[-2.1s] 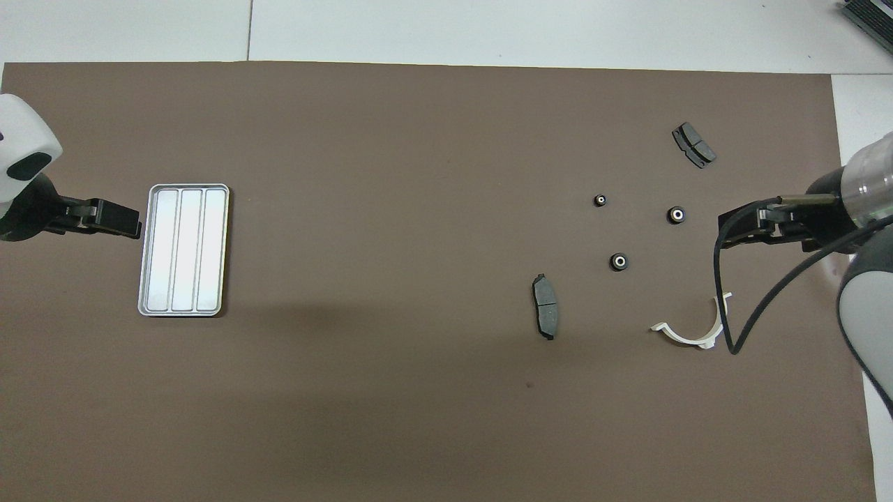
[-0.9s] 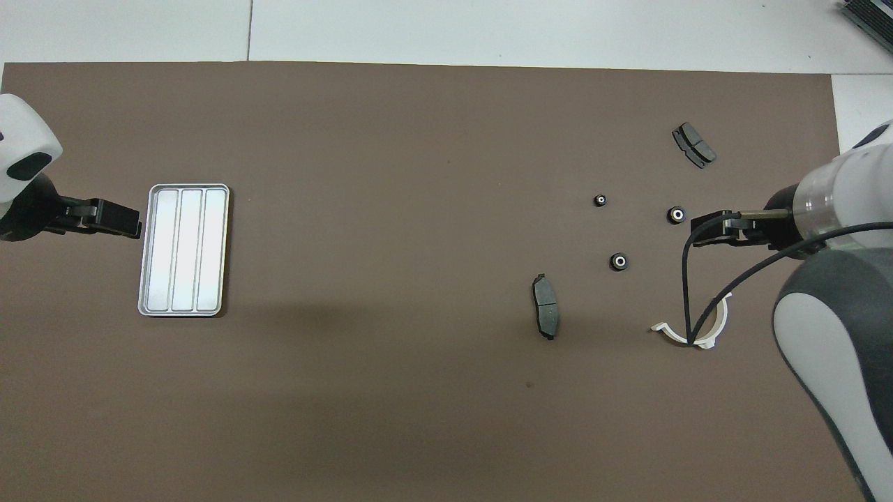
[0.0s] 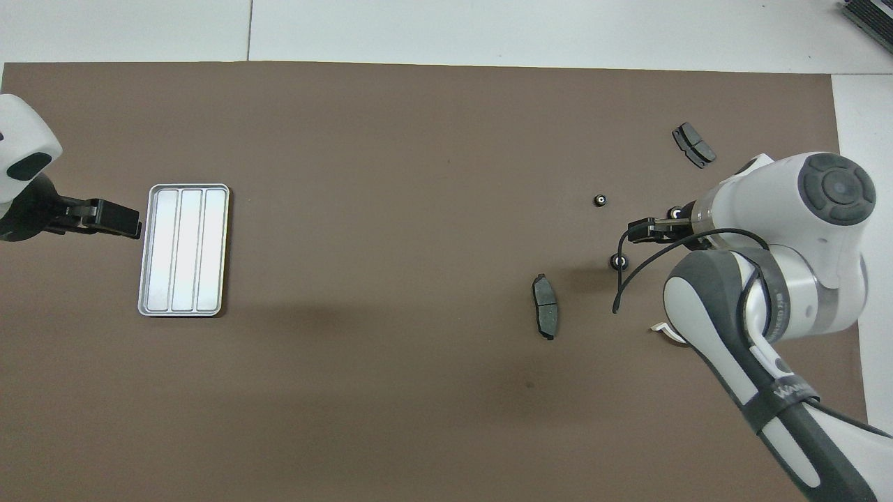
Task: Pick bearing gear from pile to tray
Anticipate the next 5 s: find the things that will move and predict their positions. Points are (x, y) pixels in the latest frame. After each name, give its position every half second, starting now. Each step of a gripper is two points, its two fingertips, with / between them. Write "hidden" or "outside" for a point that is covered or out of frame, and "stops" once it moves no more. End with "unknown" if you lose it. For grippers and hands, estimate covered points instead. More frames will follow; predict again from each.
black bearing gear: (618, 261) (618, 261) (618, 261) (618, 261) (618, 261) hidden hidden hidden hidden hidden (373, 262)
robot's left gripper: (131, 229)/(60, 225) (131, 229)/(60, 225) (131, 229)/(60, 225) (131, 229)/(60, 225) (131, 229)/(60, 225) (131, 229)/(60, 225) (131, 229)/(59, 225) (131, 229)/(59, 225) (131, 229)/(59, 225) (131, 228)/(60, 225) (183, 218)/(112, 217)
robot's right gripper: (682, 238)/(631, 237) (658, 252)/(611, 252) (642, 259)/(604, 260) (630, 257)/(604, 258) (619, 253)/(602, 253) (559, 244)/(541, 241) (458, 245)/(439, 241) (398, 242)/(380, 238) (384, 258)/(363, 256) (431, 236)/(381, 226) (546, 215)/(494, 209)

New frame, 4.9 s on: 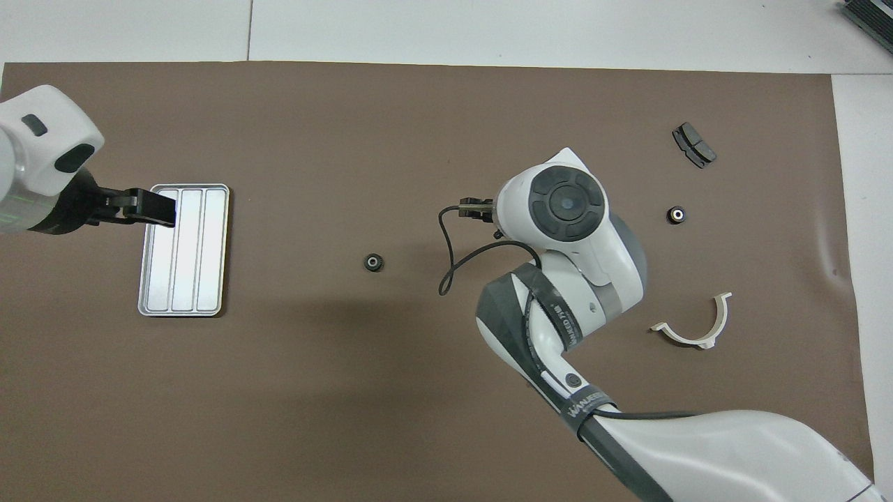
black bearing gear: (373, 262) (373, 262) (373, 262) hidden hidden hidden hidden hidden hidden hidden (191, 242)
robot's left gripper: (160, 217)/(88, 216) (284, 231)/(215, 234) (381, 249)/(322, 250) (406, 248)/(355, 249) (403, 257)/(354, 258) (396, 268)/(358, 268) (384, 267)/(367, 268) (377, 261)/(362, 262) (337, 227)/(323, 228) (227, 215)/(212, 216) (188, 249)/(174, 248)
robot's right gripper: (526, 217)/(474, 211) (630, 197)/(579, 197) (685, 194)/(637, 198) (699, 206)/(652, 209) (685, 212)/(656, 215) (673, 203)/(656, 205) (607, 199)/(589, 200) (527, 221)/(508, 220) (440, 240)/(421, 238) (400, 265)/(382, 263) (426, 256)/(379, 251)

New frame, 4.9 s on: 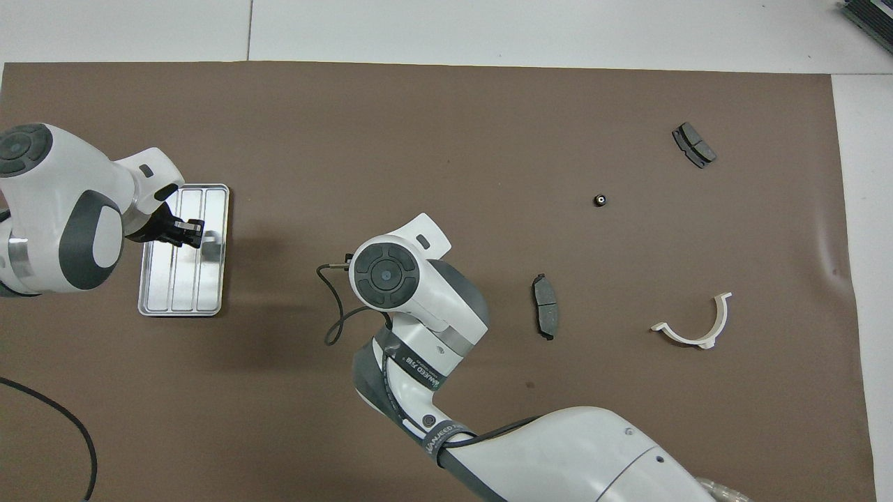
black bearing gear: hidden (389, 271) (389, 271) (389, 271) (389, 271) hidden hidden hidden hidden hidden (172, 263)
robot's left gripper: (191, 243)/(176, 242) (194, 255)/(168, 252) (239, 229)/(199, 226) (354, 233)/(313, 234) (399, 246)/(361, 246) (404, 260)/(371, 259) (399, 269)/(375, 268) (391, 269)/(374, 268) (328, 215)/(310, 218) (210, 215)/(191, 215) (174, 259)/(156, 256)
robot's right gripper: (417, 262)/(376, 258) (505, 197)/(455, 190) (605, 161)/(554, 159) (624, 181)/(577, 180) (615, 198)/(573, 197) (603, 197)/(589, 197) (606, 192)/(594, 192) (568, 186)/(555, 186) (496, 214)/(483, 212) (415, 265)/(402, 264) (420, 272)/(393, 271)

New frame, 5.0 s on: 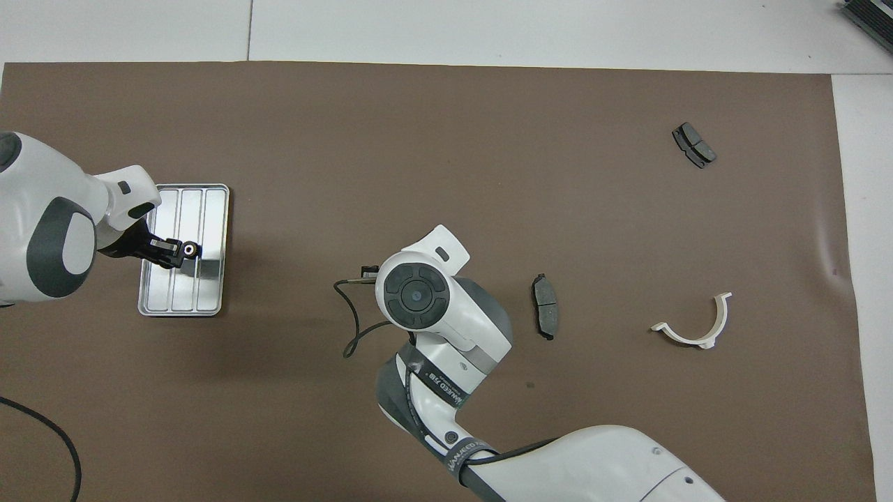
small black bearing gear: hidden (400, 280) (400, 280) (400, 280) (400, 280) hidden hidden hidden hidden (205, 209) (206, 214)
robot's left gripper: (175, 257)/(157, 255) (178, 270)/(146, 264) (255, 236)/(204, 231) (381, 244)/(332, 244) (407, 259)/(367, 257) (409, 275)/(380, 272) (402, 279)/(388, 278) (397, 273)/(385, 273) (319, 209)/(306, 211) (211, 205)/(198, 206) (212, 214)/(182, 214)
robot's right gripper: (418, 273)/(393, 272) (497, 220)/(446, 209) (625, 198)/(566, 186) (764, 207)/(693, 199) (814, 228)/(739, 222) (814, 235)/(738, 230) stops

